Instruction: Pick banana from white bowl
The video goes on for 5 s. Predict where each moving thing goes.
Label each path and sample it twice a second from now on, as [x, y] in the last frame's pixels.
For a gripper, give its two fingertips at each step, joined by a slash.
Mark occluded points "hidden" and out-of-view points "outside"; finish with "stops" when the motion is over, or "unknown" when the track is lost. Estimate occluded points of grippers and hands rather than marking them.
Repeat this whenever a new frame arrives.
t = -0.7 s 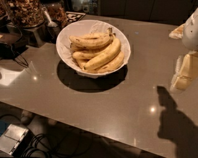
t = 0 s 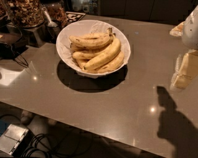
robot gripper: [176, 90]/[170, 33] [167, 85]/[153, 29] [158, 81]/[136, 25] [148, 76]/[128, 22] [139, 72]/[120, 18] [127, 64]/[114, 28] [121, 59]/[111, 34] [116, 58]/[108, 38] [112, 59]/[104, 43] [111, 60]/[102, 45] [109, 59]/[101, 48]

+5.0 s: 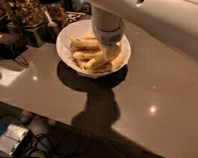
yellow banana: [106, 55] [105, 55] [105, 55] [105, 56] [105, 56] [108, 54] [110, 52] [114, 50] [121, 45] [126, 46] [131, 51]
robot gripper: [109, 59]/[101, 48] [109, 60]/[101, 48] [109, 60]/[101, 49] [111, 67]/[101, 51] [110, 68]/[101, 53] [112, 65]/[103, 51] [113, 62]/[105, 49] [115, 59]/[108, 46] [121, 55]/[115, 40] [126, 57]/[120, 42] [131, 63]/[126, 47]

